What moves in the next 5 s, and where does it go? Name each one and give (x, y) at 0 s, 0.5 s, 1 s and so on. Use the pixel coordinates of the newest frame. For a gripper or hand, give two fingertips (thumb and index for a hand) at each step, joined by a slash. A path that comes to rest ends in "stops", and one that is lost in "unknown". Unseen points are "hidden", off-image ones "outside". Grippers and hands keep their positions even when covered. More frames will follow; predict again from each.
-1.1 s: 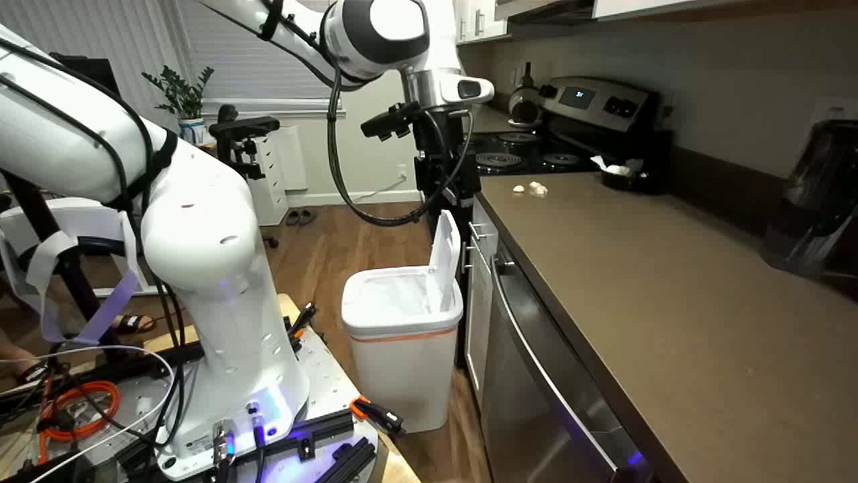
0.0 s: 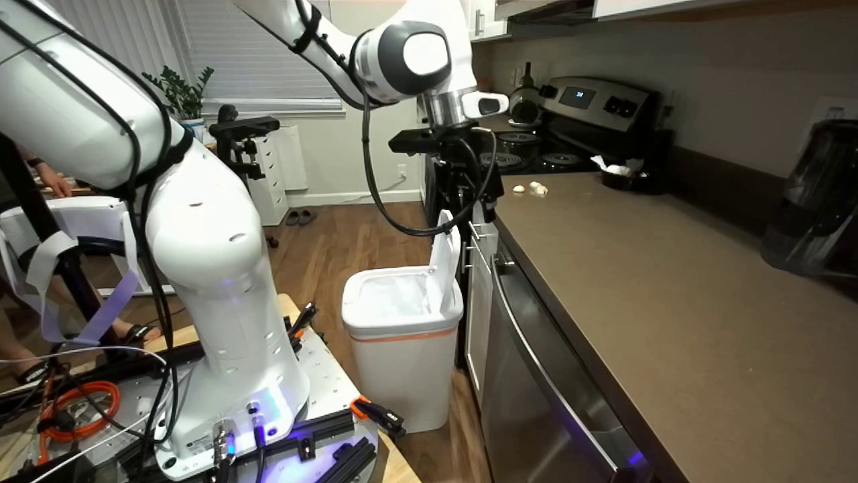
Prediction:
human hand on the left: outside outside outside (29, 3)/(49, 4) (26, 9)/(44, 13) (23, 13)/(39, 19) (18, 8)/(34, 15) (13, 3)/(29, 11) (9, 6)/(24, 14) (7, 12)/(23, 22) (8, 18)/(23, 27)
gripper: (489, 222)/(459, 215) (500, 220)/(468, 209) (514, 205)/(483, 198) (514, 195)/(485, 191) (528, 183)/(499, 179) (531, 188)/(503, 184) (527, 191)/(512, 189) (515, 188)/(514, 188) (519, 187)/(508, 185) (530, 189)/(512, 187) (531, 191)/(513, 189)

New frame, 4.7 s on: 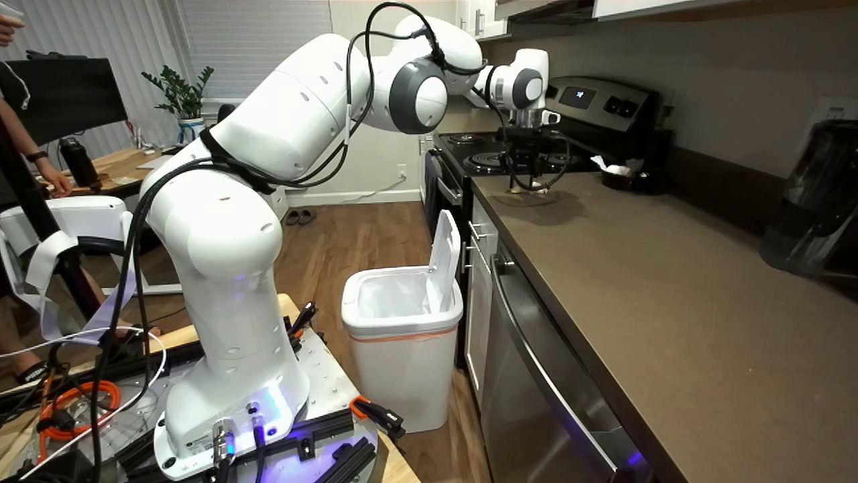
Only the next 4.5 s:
small white crumpled scrap: (516, 189) (518, 189) (521, 190) (509, 164) (488, 146) (456, 145) (426, 153) (407, 158) stops
human hand on the right: (71, 185)/(67, 196) (71, 185)/(67, 196) (71, 185)/(67, 196) (69, 187)/(65, 198) (66, 190)/(62, 200) (60, 195)/(55, 205) (56, 197)/(51, 207) outside outside outside
gripper: (531, 190)/(513, 188) (529, 192)/(514, 190) (525, 193)/(518, 193) (518, 177)/(511, 177) (491, 146)/(485, 145) (462, 149)/(456, 147) (429, 158)/(422, 156) (411, 160)/(404, 158) stops

